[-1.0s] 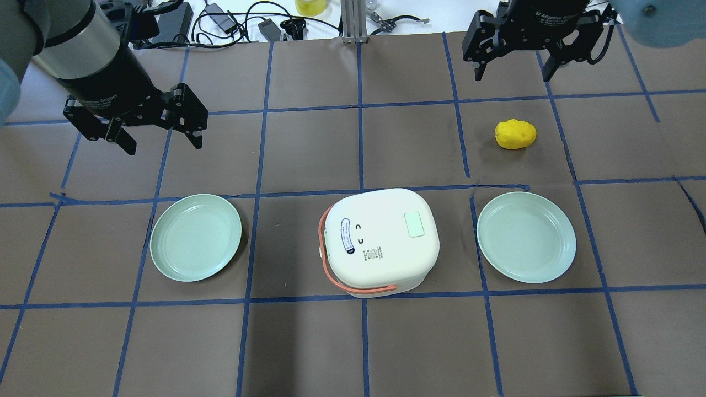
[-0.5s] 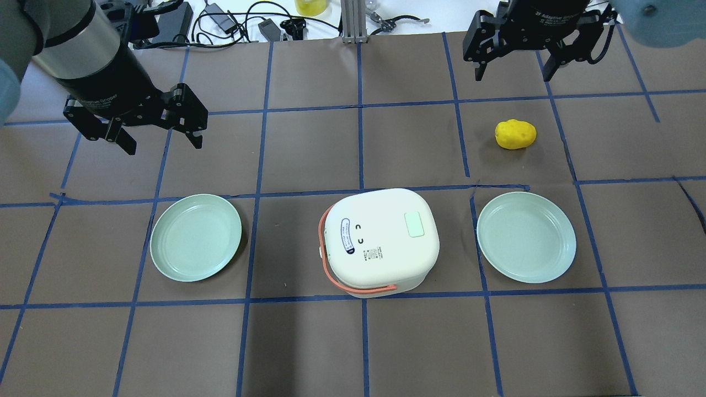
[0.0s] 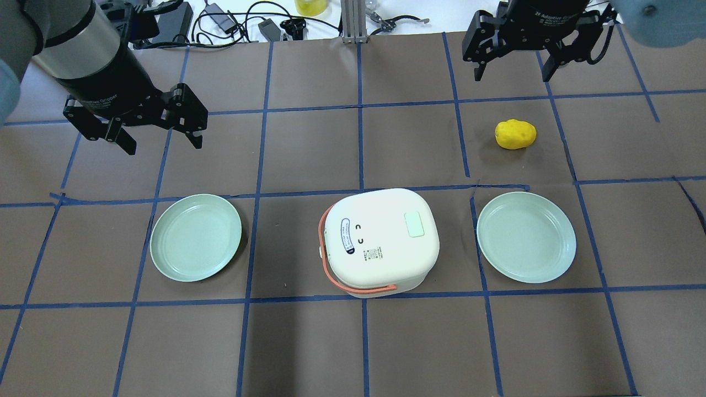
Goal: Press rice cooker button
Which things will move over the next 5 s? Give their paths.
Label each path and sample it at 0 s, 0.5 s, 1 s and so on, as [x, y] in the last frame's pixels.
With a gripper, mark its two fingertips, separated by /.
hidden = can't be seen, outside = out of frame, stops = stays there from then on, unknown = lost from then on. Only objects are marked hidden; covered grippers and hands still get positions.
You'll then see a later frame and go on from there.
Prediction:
white rice cooker lid: [382, 237] [382, 237] [382, 237] [382, 237] [382, 237] [382, 237] [382, 237] [382, 237] [381, 234] [359, 223] [329, 222]
robot's right gripper: [480, 75]/[543, 76] [479, 75]/[542, 76] [476, 81]/[537, 81] [456, 104]/[510, 106] [425, 170]/[445, 170] [425, 212]/[427, 212] [415, 216]/[415, 216] [416, 222]/[416, 222] [402, 202]/[427, 198] [424, 144]/[480, 139] [483, 91]/[545, 88]

